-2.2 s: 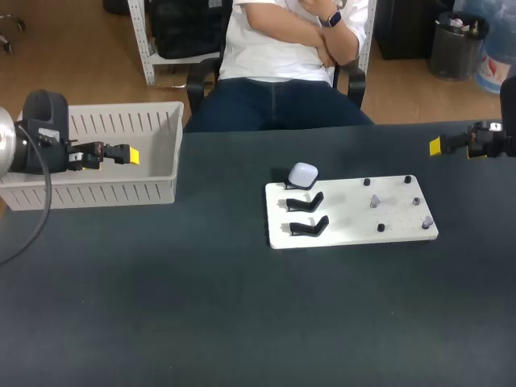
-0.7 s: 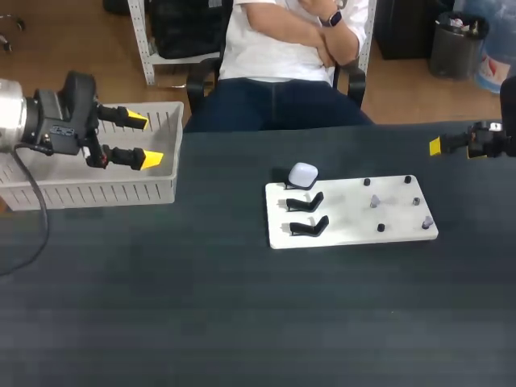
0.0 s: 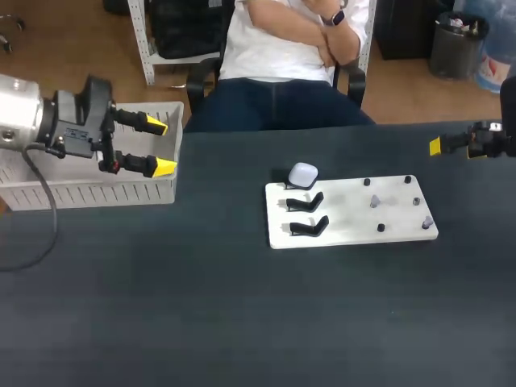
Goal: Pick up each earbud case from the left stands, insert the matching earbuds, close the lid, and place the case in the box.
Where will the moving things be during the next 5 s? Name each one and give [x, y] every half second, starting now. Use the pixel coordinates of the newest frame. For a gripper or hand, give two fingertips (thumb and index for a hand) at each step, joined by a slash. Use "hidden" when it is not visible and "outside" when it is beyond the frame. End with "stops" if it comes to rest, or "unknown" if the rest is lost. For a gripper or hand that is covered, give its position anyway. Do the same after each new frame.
hand on the right: [309, 0]/[303, 0] [300, 0]/[290, 1] [297, 0]/[286, 2] [302, 0]/[294, 0] [306, 0]/[299, 0] stops
robot's left gripper: [165, 131]/[173, 165] [215, 135]/[217, 169] [254, 149]/[257, 181] [263, 150]/[265, 181] [263, 150]/[265, 181] [270, 152]/[272, 181] [283, 156]/[288, 183] [294, 162]/[299, 188] [299, 164]/[304, 186] [300, 168]/[304, 185] [303, 171]/[305, 182]

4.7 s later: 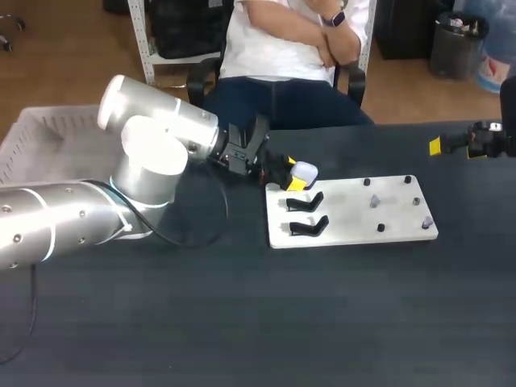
white earbud case: [304, 173] [305, 170] [304, 163] [303, 151] [312, 142] [319, 141] [323, 143] [327, 146] [330, 146] [332, 147] [319, 140]
robot's left gripper: [301, 171]/[304, 184] [303, 174]/[304, 181] [305, 172]/[306, 179] [300, 154]/[301, 161] [312, 144]/[314, 151] [318, 146]/[320, 154] [321, 147]/[323, 155] [327, 149]/[329, 158] [330, 153]/[332, 161] [331, 153]/[333, 161] [321, 147]/[322, 155]
robot's right gripper: [434, 151]/[469, 154] [434, 151]/[469, 154] [434, 151]/[469, 154] [434, 151]/[469, 154] [415, 148]/[450, 153] [383, 152]/[418, 153] [356, 157]/[392, 155] [335, 156]/[370, 153] [340, 148]/[376, 146] [353, 142]/[389, 135] [377, 166]/[415, 155]

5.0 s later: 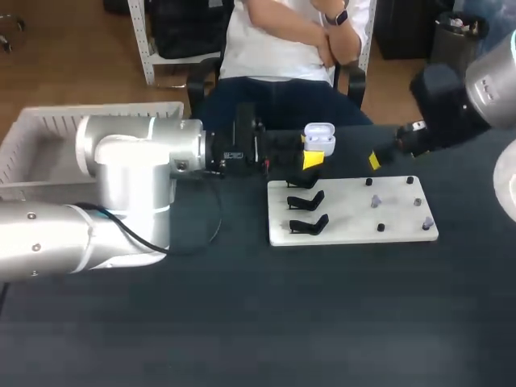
robot's right gripper: [377, 166]/[415, 155] [412, 194]/[452, 182] [417, 193]/[460, 180] [416, 194]/[461, 179] [423, 206]/[469, 193] [426, 205]/[474, 196] [432, 205]/[480, 200] [432, 207]/[481, 204] [427, 224]/[473, 210] [419, 239]/[463, 217] [413, 240]/[454, 217]

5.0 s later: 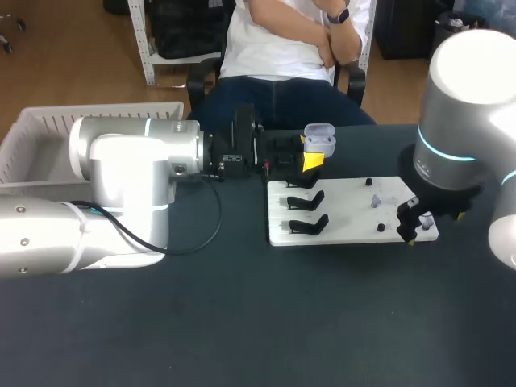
white earbud: [428, 222] [428, 222] [428, 222] [428, 222] hidden hidden [451, 191] [451, 192] [439, 190] [427, 177] [409, 170]
hand on the left: [329, 50]/[331, 65] [329, 50]/[331, 65] [329, 50]/[331, 65] [329, 50]/[331, 65] [329, 50]/[331, 65] [329, 50]/[331, 65] [329, 50]/[331, 65] [329, 50]/[331, 65] [329, 50]/[331, 65] [329, 47]/[331, 63] [311, 15]/[318, 26]
hand on the right: [314, 0]/[309, 0] [313, 0]/[306, 0] [305, 0]/[296, 1] [299, 0]/[289, 1] [296, 0]/[285, 1] [303, 0]/[294, 0] [309, 0]/[302, 0] [310, 0]/[303, 0] [311, 0]/[305, 0] [314, 0]/[309, 0] [316, 0]/[310, 0]
robot's right gripper: [413, 240]/[454, 217] [420, 233]/[439, 223] [424, 231]/[440, 222] [424, 229]/[439, 221] [428, 227]/[436, 223] [437, 207]/[445, 203] [444, 194]/[453, 191] [449, 196]/[459, 193] [435, 191]/[446, 192] [423, 179]/[434, 182] [404, 171]/[413, 176]

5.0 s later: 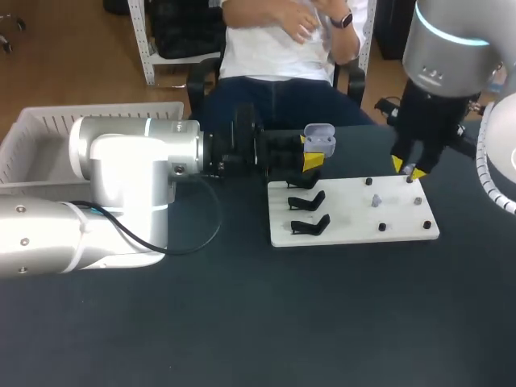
white earbud: [409, 170] [371, 149] [339, 134] [332, 133] [329, 132] [329, 132] [329, 133] [327, 133] [327, 138] stops
hand on the left: [311, 15]/[318, 26] [304, 5]/[313, 13] [300, 0]/[310, 6] stops
hand on the right: [316, 0]/[310, 0] [314, 0]/[304, 2] [311, 0]/[298, 2] outside outside outside outside outside outside [314, 0]/[306, 3] [314, 0]/[305, 3]
robot's right gripper: [404, 171]/[413, 176] [362, 146]/[371, 151] [336, 135]/[345, 139] [326, 137]/[335, 140] [327, 135]/[336, 138] [328, 135]/[337, 137] [327, 139]/[336, 142] [323, 140]/[337, 143] [315, 128]/[334, 132] [333, 139]/[387, 146] [359, 156]/[414, 160]

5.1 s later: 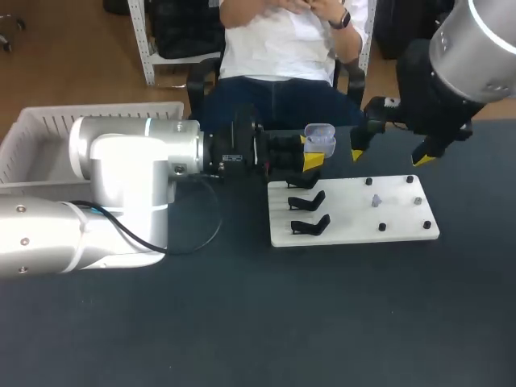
hand on the left: [300, 1]/[310, 8] [300, 1]/[310, 9] [300, 2]/[310, 10] [299, 2]/[309, 10] [298, 5]/[307, 14] [275, 23]/[280, 24] [255, 54]/[259, 59] [236, 83]/[238, 92] [220, 100]/[222, 116] [215, 106]/[212, 127] [223, 113]/[213, 127]
hand on the right: [314, 0]/[305, 2] [313, 0]/[302, 2] [311, 0]/[299, 2] [310, 0]/[298, 2] [308, 0]/[293, 5] [296, 22]/[277, 31] [277, 52]/[261, 61] [260, 80]/[246, 89] [252, 95]/[242, 104] stops
robot's right gripper: [359, 155]/[414, 160] [357, 152]/[411, 161] [374, 170]/[425, 180] [361, 173]/[410, 182] [354, 171]/[400, 179] [364, 179]/[410, 194] [364, 187]/[409, 206] [367, 190]/[411, 211] [365, 193]/[409, 213] [365, 196]/[401, 213] [370, 202]/[389, 211]

